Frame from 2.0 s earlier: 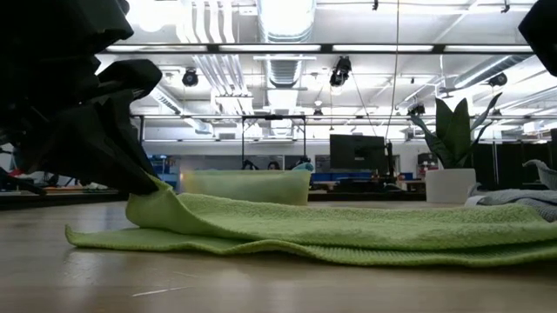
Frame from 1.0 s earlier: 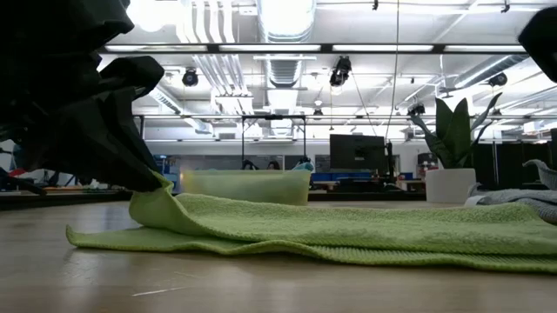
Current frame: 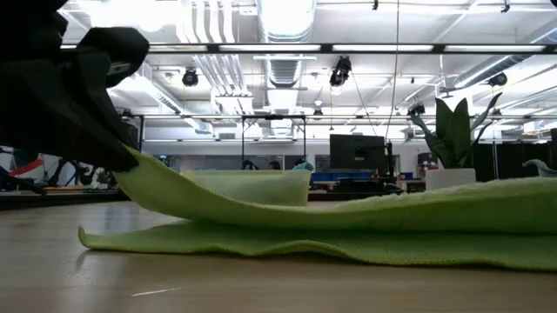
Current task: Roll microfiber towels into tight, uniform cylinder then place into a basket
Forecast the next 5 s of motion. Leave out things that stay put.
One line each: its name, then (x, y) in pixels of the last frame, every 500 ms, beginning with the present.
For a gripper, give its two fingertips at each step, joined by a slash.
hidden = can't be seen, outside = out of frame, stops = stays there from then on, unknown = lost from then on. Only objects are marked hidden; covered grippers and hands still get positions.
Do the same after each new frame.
green microfiber towel: (341, 223) (340, 227) (339, 231) (339, 232) (338, 234) (338, 236) (338, 236) (339, 236) (339, 236) (342, 236) (350, 235)
robot's left gripper: (148, 155)/(148, 155) (146, 159)/(146, 159) (129, 195)/(129, 195) (110, 208)/(110, 208) (113, 206)/(109, 207) (131, 164)/(77, 193) (159, 189)/(89, 242) (191, 204)/(127, 261) (193, 203)/(126, 260) (195, 207)/(136, 263) (210, 295)/outside

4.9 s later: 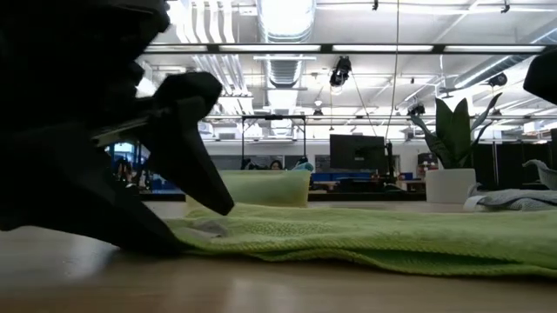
green microfiber towel: (350, 237) (349, 228) (347, 219) (346, 211) (345, 207) (344, 209) (344, 219) (356, 223) (357, 222) (357, 222) (351, 213)
robot's left gripper: (213, 280)/outside outside (137, 289)/(137, 290) (90, 270)/(90, 270) (105, 207)/(104, 207) (164, 221)/(164, 221) (180, 218)/(180, 218) (179, 213)/(171, 219) (208, 196)/(173, 225) (202, 213)/(187, 227) (192, 188)/(192, 188)
robot's right gripper: outside outside outside outside (496, 108)/(496, 108) (481, 199)/(481, 199) (493, 232)/(493, 232) (509, 239)/(509, 239) (510, 243)/(510, 243) (511, 244)/(511, 244) (520, 233)/(520, 233)

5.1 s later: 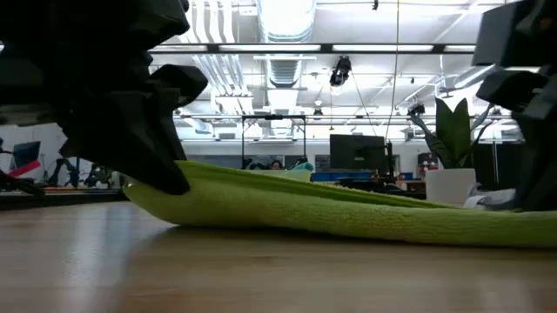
green microfiber towel: (350, 211) (348, 223) (355, 223) (361, 224) (366, 224) (367, 223) (368, 225) (369, 232) (367, 231) (366, 227) (370, 227)
robot's left gripper: (192, 182)/(192, 182) (127, 202)/(127, 202) (171, 164)/(170, 164) (195, 172)/(195, 172) (222, 228)/(221, 228) (214, 228)/(214, 228) (207, 239)/(207, 239) (212, 241)/(211, 241) (217, 226)/(204, 237) (208, 186)/(182, 205) (216, 108)/(194, 116)
robot's right gripper: (532, 235)/(532, 235) outside outside outside outside outside outside outside outside outside outside

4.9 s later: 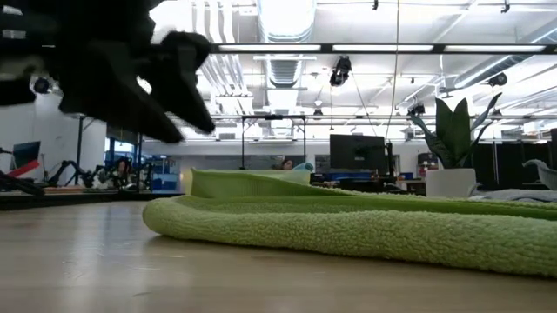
green microfiber towel: (370, 227) (370, 227) (370, 227) (370, 227) (374, 228) (374, 228) (374, 228) (374, 228) (372, 228) (367, 229) (354, 211)
robot's left gripper: (215, 125)/(191, 135) (264, 150)/(243, 177) (288, 161)/(260, 175) (283, 210)/(246, 240) (281, 232)/(270, 243) (274, 240)/(274, 240) (270, 244)/(270, 245) (271, 244)/(271, 245) (273, 240)/(273, 240) (272, 238)/(272, 238) (227, 210)/(227, 210)

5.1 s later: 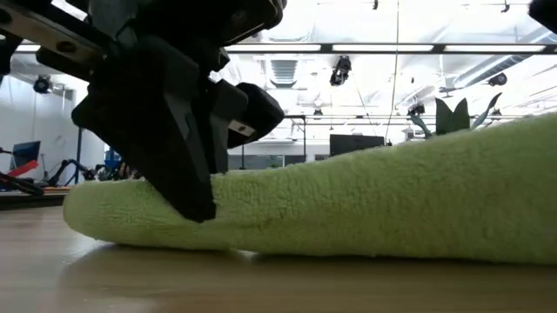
green microfiber towel: (352, 206) (341, 223) (345, 224) (352, 217) (352, 215) (359, 201) (348, 217) (327, 231) (330, 233) (338, 229) (338, 230)
robot's left gripper: (221, 202)/(220, 202) (229, 207)/(228, 207) (213, 216)/(213, 216) (206, 235)/(206, 235) (216, 193)/(215, 193) (254, 172)/(254, 172) (211, 221)/(211, 221) (129, 233)/(128, 233) (166, 239)/(165, 239) (182, 204)/(179, 204) (228, 143)/(192, 143)
robot's right gripper: outside outside outside outside outside (499, 155)/(498, 154) outside outside outside outside outside

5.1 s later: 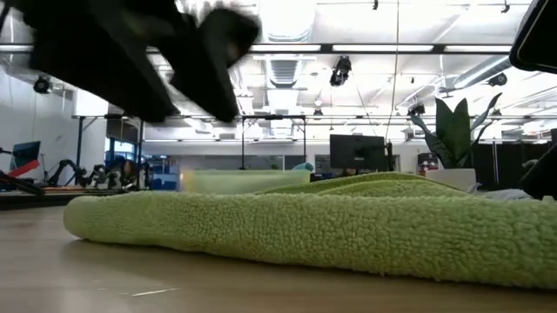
green microfiber towel: (338, 230) (343, 230) (348, 230) (359, 226) (370, 222) stops
robot's left gripper: (234, 111)/(185, 111) (183, 193)/(173, 199) (234, 206)/(232, 207) (245, 210)/(244, 211) (259, 232)/(258, 233) stops
robot's right gripper: outside outside outside outside outside outside outside outside outside (542, 179)/(542, 179) outside

